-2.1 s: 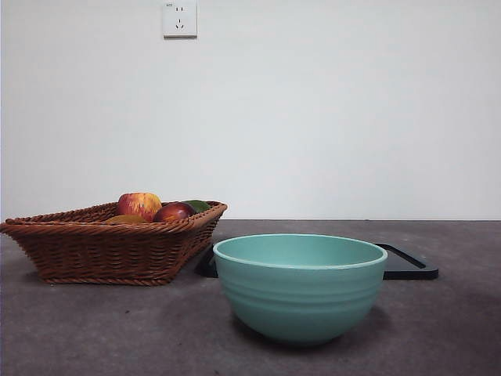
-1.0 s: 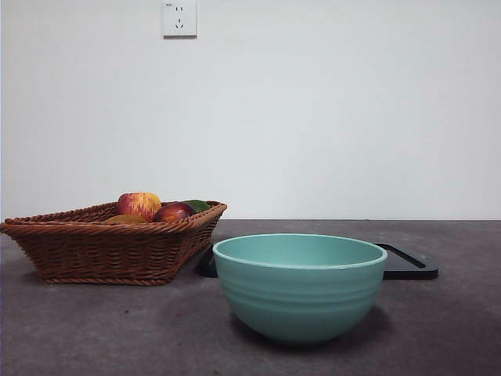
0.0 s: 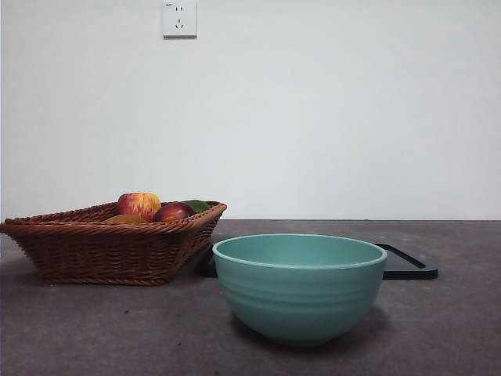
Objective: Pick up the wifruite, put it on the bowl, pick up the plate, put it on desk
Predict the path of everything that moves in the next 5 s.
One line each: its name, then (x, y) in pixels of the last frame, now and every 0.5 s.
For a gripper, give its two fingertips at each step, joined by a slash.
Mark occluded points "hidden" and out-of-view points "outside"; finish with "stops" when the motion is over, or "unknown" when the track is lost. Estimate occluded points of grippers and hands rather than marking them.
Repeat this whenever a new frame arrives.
brown kiwifruit: (125, 233) (125, 233) (125, 233) (125, 233) (125, 233) (125, 233) (123, 231) (167, 161) (249, 162) (289, 261) (293, 279)
left gripper: outside outside outside outside (27, 89)/(93, 46) (83, 184)/(145, 170) (97, 227)/(146, 226) (139, 153)/(187, 151) (215, 153)/(273, 155) (258, 251)/(316, 263) (258, 210)/(319, 205)

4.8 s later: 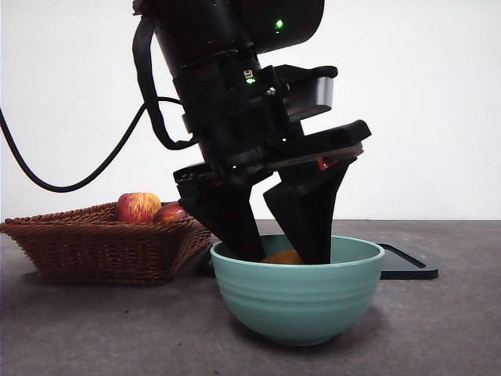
brown kiwifruit: (292, 278) (295, 279) (296, 280) (296, 280) (296, 280) (296, 280) (296, 280) (294, 276) (281, 205) (303, 192) (304, 224)
teal ribbed bowl: (297, 288) (299, 288) (299, 288) (299, 288) (299, 288) (299, 288) (299, 288) (298, 289) (285, 213) (304, 196) (303, 226)
left gripper: (260, 268)/(319, 277) (256, 139)/(319, 117) outside outside outside outside outside outside outside outside outside
right gripper: outside outside outside outside outside (406, 129)/(468, 178) (357, 225)/(397, 244) (346, 269)/(360, 272) (333, 202)/(341, 204) (344, 189)/(350, 190) (340, 220)/(346, 222)

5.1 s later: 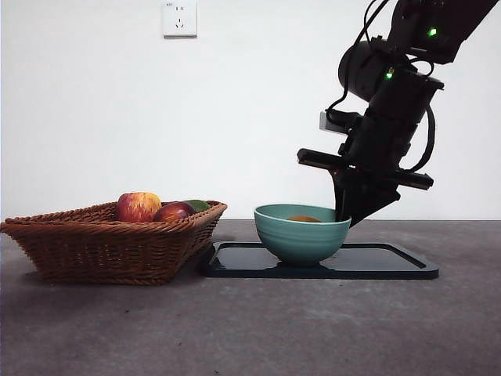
left gripper: outside outside outside outside outside outside (129, 20)/(160, 0) (220, 91)/(256, 71) (278, 168)/(315, 155) (285, 213)/(321, 211) (282, 227)/(317, 227)
right gripper: (339, 228)/(344, 230) (326, 223)/(356, 229) (344, 110)/(380, 119) (411, 17)/(446, 24) outside outside outside outside outside outside outside

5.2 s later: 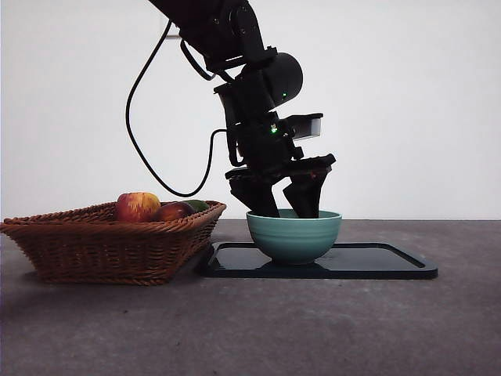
brown kiwifruit: hidden hidden (290, 115) (267, 22) hidden hidden hidden (108, 182) (114, 236) stops
left gripper: (278, 230)/(312, 232) (288, 206)/(318, 209) (273, 106)/(307, 106) (246, 14)/(283, 9) outside outside outside (86, 172)/(131, 172) (93, 228)/(134, 226) (85, 167)/(135, 156) (62, 32)/(88, 0)

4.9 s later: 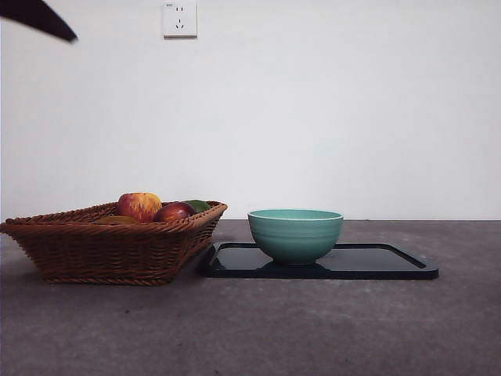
teal ribbed bowl: (295, 236) (295, 236) (295, 236) (295, 236) (295, 236) (295, 236) (301, 191) (331, 99) (349, 109) (328, 235) (314, 284)
left gripper: (75, 40)/(102, 0) (28, 11)/(54, 0) (13, 2)/(39, 0) stops
right gripper: outside outside outside (347, 94)/(390, 110) (326, 182)/(366, 193) (327, 221)/(340, 225) (337, 180)/(343, 182) (373, 84)/(381, 87) (393, 90)/(404, 94) (369, 210)/(380, 213) (354, 246)/(372, 249)

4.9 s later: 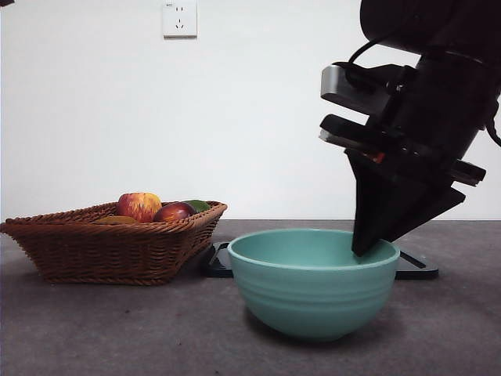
right gripper: (356, 255)/(366, 258) (353, 207)/(389, 213) (398, 33)/(430, 63) (427, 11)/(459, 25) (442, 0)/(473, 2) (442, 0)/(473, 0) (442, 0)/(473, 0) (442, 0)/(473, 0) outside outside outside

